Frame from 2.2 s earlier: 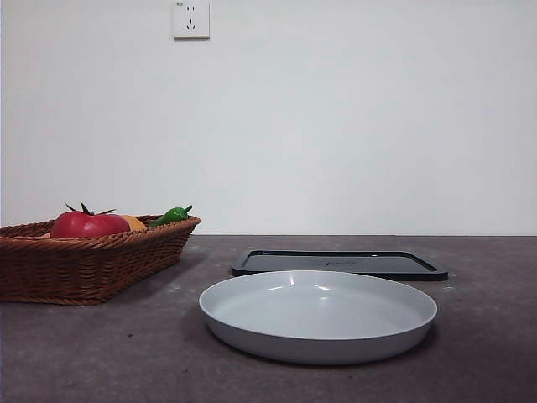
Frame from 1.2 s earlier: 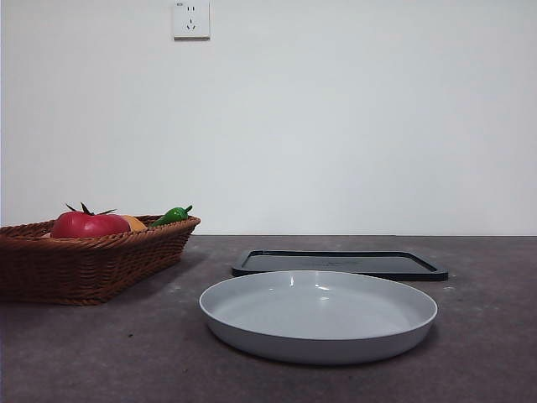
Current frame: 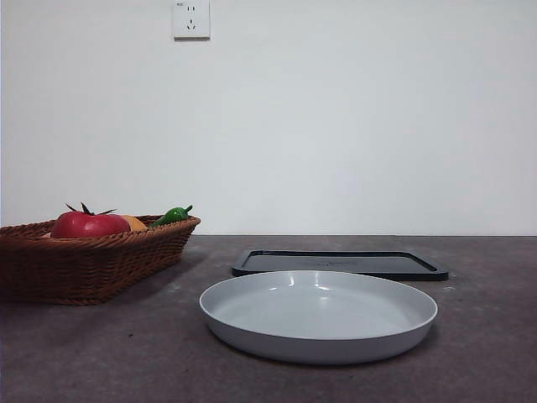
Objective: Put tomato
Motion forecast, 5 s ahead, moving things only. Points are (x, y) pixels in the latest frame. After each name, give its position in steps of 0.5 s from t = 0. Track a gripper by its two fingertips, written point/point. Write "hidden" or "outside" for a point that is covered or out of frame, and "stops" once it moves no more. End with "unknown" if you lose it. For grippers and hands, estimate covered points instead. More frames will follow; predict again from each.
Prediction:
red tomato: (90, 244) (90, 244) (90, 244) (90, 244) (90, 244) (90, 245) (93, 226) (136, 144) (228, 131) (292, 222) (304, 277)
left gripper: outside (29, 12)/(0, 36) (78, 98)/(26, 119) (116, 178)/(59, 194) (130, 214)/(73, 226) (132, 233)/(75, 243) (133, 217)/(81, 224) (173, 131)/(118, 145) (265, 113)/(208, 132) (332, 208)/(273, 216) (351, 263)/(286, 265)

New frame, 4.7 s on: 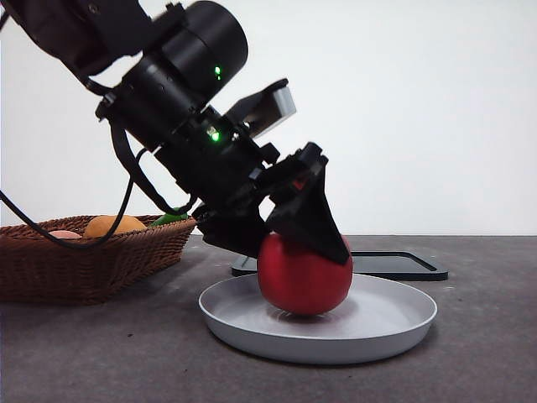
red tomato: (305, 273) (303, 279) (306, 276) (302, 276) (302, 276) (302, 276) (302, 276) (302, 276) (303, 276) (297, 170) (325, 177)
left gripper: (347, 261)/(287, 263) (353, 262)/(285, 265) (340, 184)/(280, 203) (229, 56)/(176, 94) (30, 69)/(0, 105) (23, 59)/(0, 96) (18, 52)/(0, 91) stops
right gripper: outside outside outside outside outside outside (290, 143)/(350, 174) (257, 229)/(328, 235) (260, 283)/(329, 270) (260, 179)/(323, 177) (295, 184)/(346, 181)

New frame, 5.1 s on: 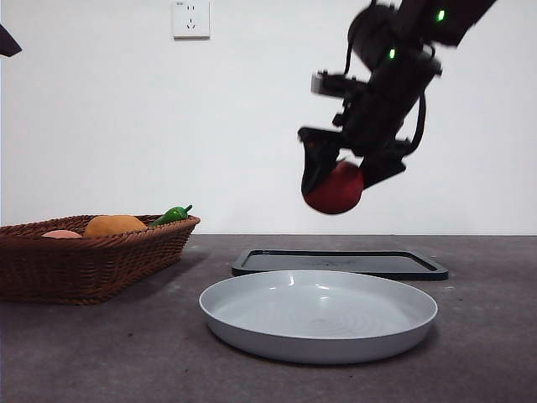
red tomato: (333, 187) (328, 234) (326, 239) stops
left gripper: (18, 52)/(0, 91) (18, 52)/(0, 91) (18, 52)/(0, 91) (18, 52)/(0, 91) (18, 52)/(0, 91) (18, 52)/(0, 91) (18, 52)/(0, 91) (33, 5)/(23, 20) (34, 1)/(26, 11) (34, 1)/(26, 11) outside
right gripper: (305, 194)/(353, 190) (301, 241)/(348, 236) (300, 234)/(351, 233) (323, 157)/(377, 164) (402, 22)/(452, 27) (480, 0)/(525, 23) (495, 0)/(535, 19) outside outside outside outside

